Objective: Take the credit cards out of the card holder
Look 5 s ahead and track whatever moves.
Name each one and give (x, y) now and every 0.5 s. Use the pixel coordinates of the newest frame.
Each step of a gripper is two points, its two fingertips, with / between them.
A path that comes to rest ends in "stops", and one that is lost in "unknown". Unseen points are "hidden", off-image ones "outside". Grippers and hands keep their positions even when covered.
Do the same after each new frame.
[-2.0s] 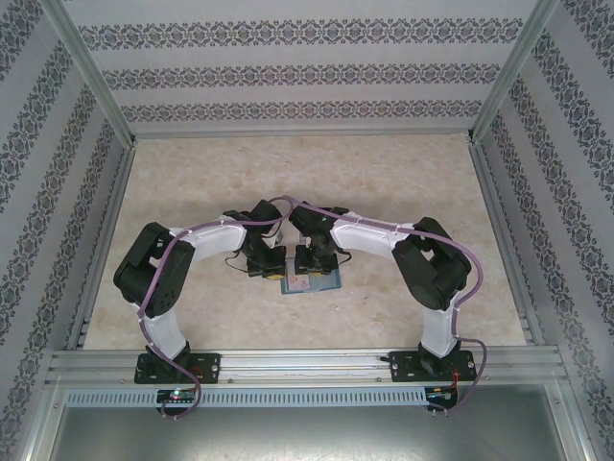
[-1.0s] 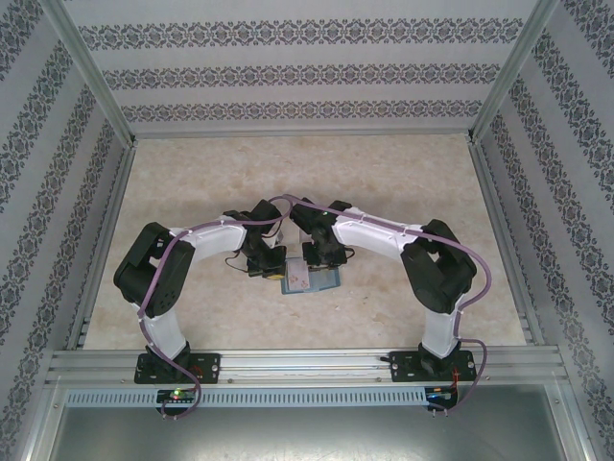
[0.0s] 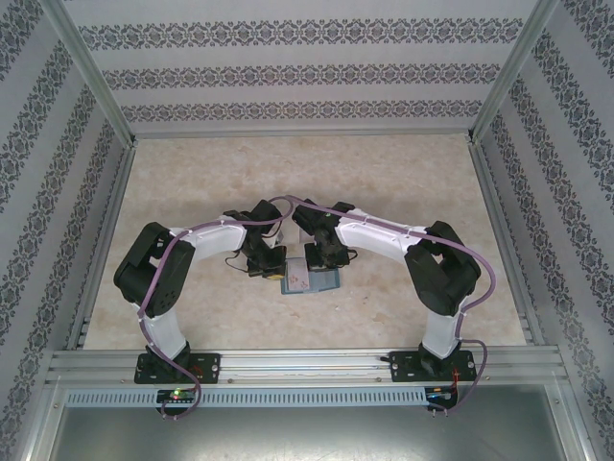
robot's right gripper: (318, 271)/(319, 271) (321, 272)/(326, 271) (327, 272)/(336, 271) (326, 267)/(332, 267) (309, 272)/(312, 272) (302, 271)/(305, 272) (302, 273)/(305, 274) (302, 273)/(307, 274) (303, 273)/(310, 274) stops

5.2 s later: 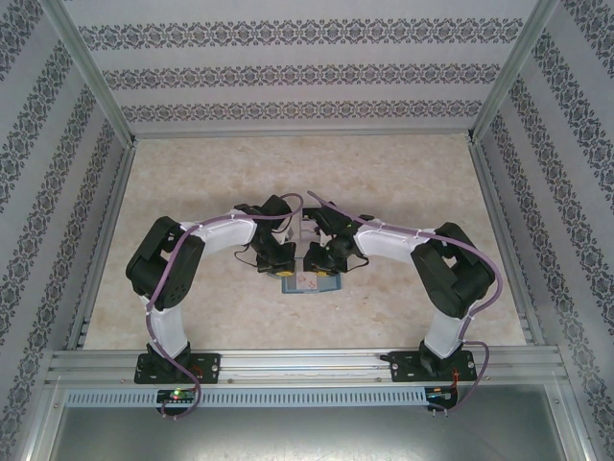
white floral card: (307, 274) (306, 274) (306, 274) (306, 274) (306, 274) (305, 274) (306, 274) (311, 273) (317, 271) (320, 263) (324, 249)
robot's right gripper: (304, 272)/(312, 273) (304, 270)/(311, 272) (305, 270)/(312, 272) (308, 272)/(316, 274) (304, 272)/(310, 274) (303, 270)/(307, 271) (304, 270)/(306, 270) (310, 268)/(311, 268) (315, 266)/(316, 267) (320, 259)/(320, 259) (329, 242)/(329, 242)

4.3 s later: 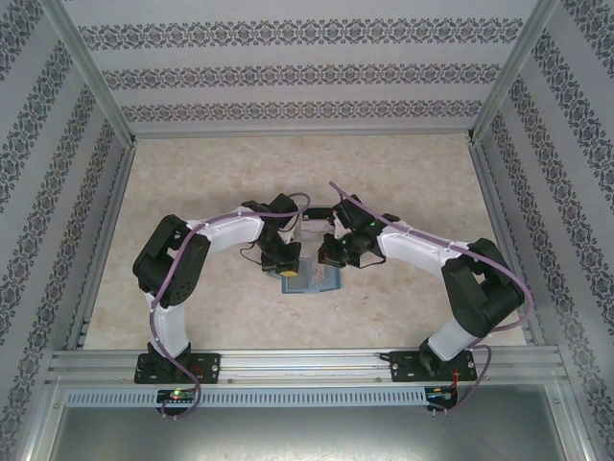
white floral card: (319, 269) (323, 255) (327, 240) (328, 230) (325, 227) (321, 224) (319, 223) stops
robot's left gripper: (296, 274)/(296, 274) (293, 265)/(293, 265) (289, 267)/(290, 267) (287, 266)/(287, 266) (280, 266)/(280, 266) stops
robot's right gripper: (317, 263)/(318, 263) (327, 249)/(327, 249) (324, 234)/(324, 233) (322, 223)/(322, 223) (322, 218)/(322, 218) (317, 213)/(317, 213) (315, 220)/(315, 220) (313, 225)/(313, 222) (316, 225)/(316, 221) (313, 212)/(314, 210) (308, 211)/(308, 211)

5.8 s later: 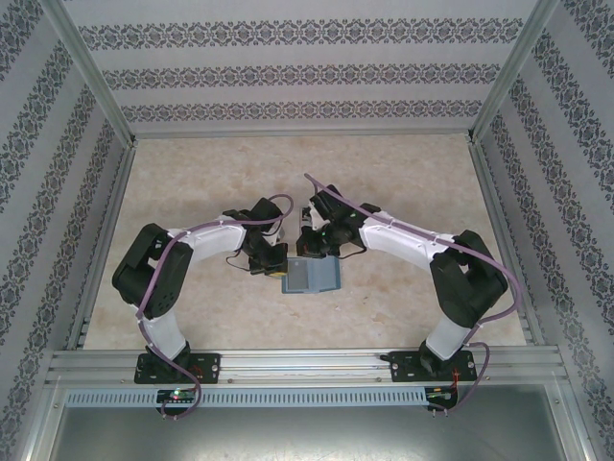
robot's left gripper: (285, 272)/(285, 272) (285, 274)/(285, 274) (286, 275)/(286, 275) (286, 275)/(286, 275) (287, 274)/(287, 274) (295, 272)/(295, 271) stops
robot's right gripper: (295, 255)/(296, 255) (293, 266)/(293, 266) (290, 273)/(290, 273) (291, 275)/(292, 275) (296, 276)/(298, 276) (298, 275)/(302, 276) (299, 275)/(308, 275) (303, 275)/(314, 275) (308, 275)/(320, 276) (308, 273)/(319, 273) (309, 275)/(313, 275)

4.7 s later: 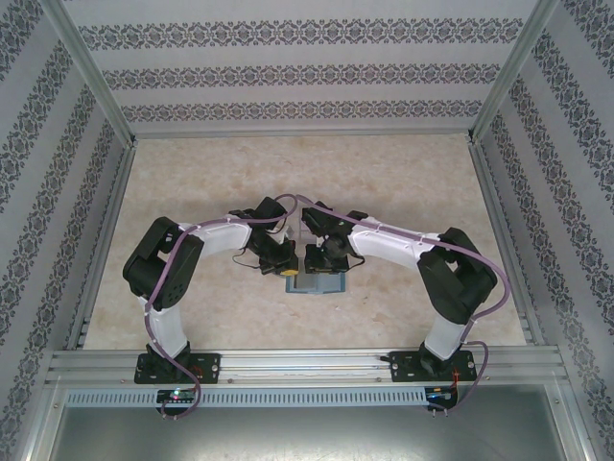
robot's left gripper: (298, 272)/(298, 272) (298, 273)/(298, 272) (296, 269)/(297, 269) (301, 272)/(301, 272) (305, 267)/(305, 267) (312, 264)/(312, 263) (316, 266)/(316, 266) (319, 267)/(319, 267) (324, 270)/(324, 270) stops
robot's right gripper: (307, 273)/(316, 273) (311, 277)/(314, 277) (313, 277)/(316, 277) (313, 277)/(316, 277) (317, 266)/(324, 267) (329, 263)/(337, 265) (331, 264)/(339, 266) (332, 264)/(339, 266) (332, 264)/(339, 266) (328, 265)/(335, 266) (324, 267)/(331, 269)

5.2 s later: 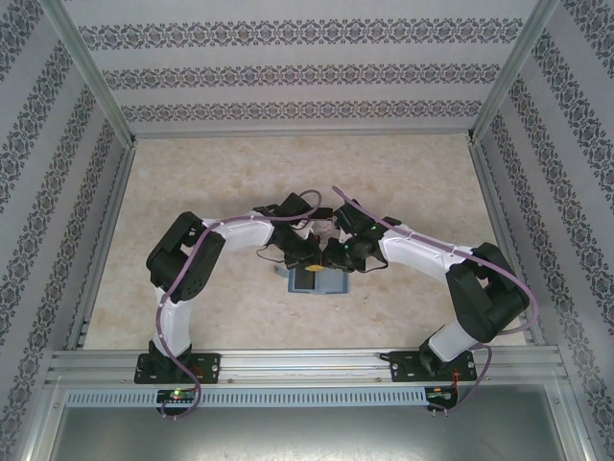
robot's left gripper: (323, 267)/(324, 267) (314, 257)/(315, 257) (306, 260)/(306, 260) (303, 264)/(303, 264) (301, 264)/(302, 264) (299, 265)/(299, 265) (292, 271)/(293, 271) stops
robot's right gripper: (321, 266)/(328, 268) (310, 272)/(316, 273) (305, 277)/(311, 278) (316, 277)/(322, 277) (320, 277)/(321, 277) (307, 276)/(308, 276) (305, 270)/(309, 270) (300, 272)/(305, 272) (302, 272)/(307, 273) stops

